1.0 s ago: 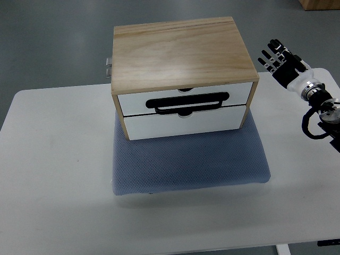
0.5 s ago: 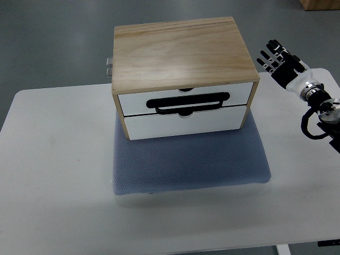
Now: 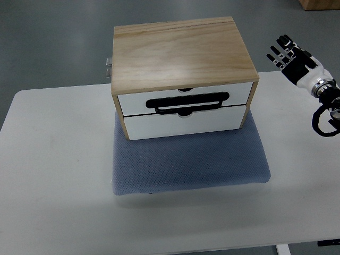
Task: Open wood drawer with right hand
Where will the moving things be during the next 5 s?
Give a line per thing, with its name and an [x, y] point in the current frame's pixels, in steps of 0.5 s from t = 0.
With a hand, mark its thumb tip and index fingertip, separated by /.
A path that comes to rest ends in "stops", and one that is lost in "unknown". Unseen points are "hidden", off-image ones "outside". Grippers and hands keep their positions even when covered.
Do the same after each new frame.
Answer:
white-fronted wooden drawer with black handle: [185, 99] [185, 99] [185, 99] [185, 99] [185, 99] [185, 99] [185, 99] [186, 99] [186, 100] [185, 103] [186, 108]
black and white robot hand: [281, 38]/[285, 36] [296, 33]/[305, 23] [299, 38]/[301, 10] [287, 63]/[274, 21] [252, 110]/[219, 59] [217, 126]/[178, 82] [212, 130]/[175, 90] [214, 134]/[177, 96] [216, 138]/[179, 102] [215, 145]/[179, 109] [216, 155]/[177, 120]

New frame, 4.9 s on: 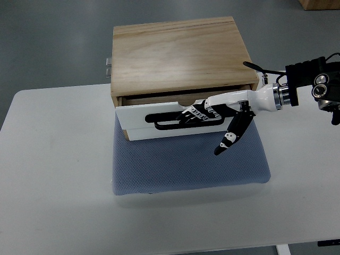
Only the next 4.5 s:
white-fronted wooden drawer with black handle: [185, 107] [187, 111] [188, 114] stops
black and white robot hand: [215, 154]/[177, 118] [220, 162]/[177, 127] [223, 168]/[178, 134] [224, 169]/[178, 135] [223, 167]/[177, 132] [223, 160]/[178, 125] [228, 142]/[182, 104] [252, 73]/[213, 22] outside [275, 38]/[284, 25]

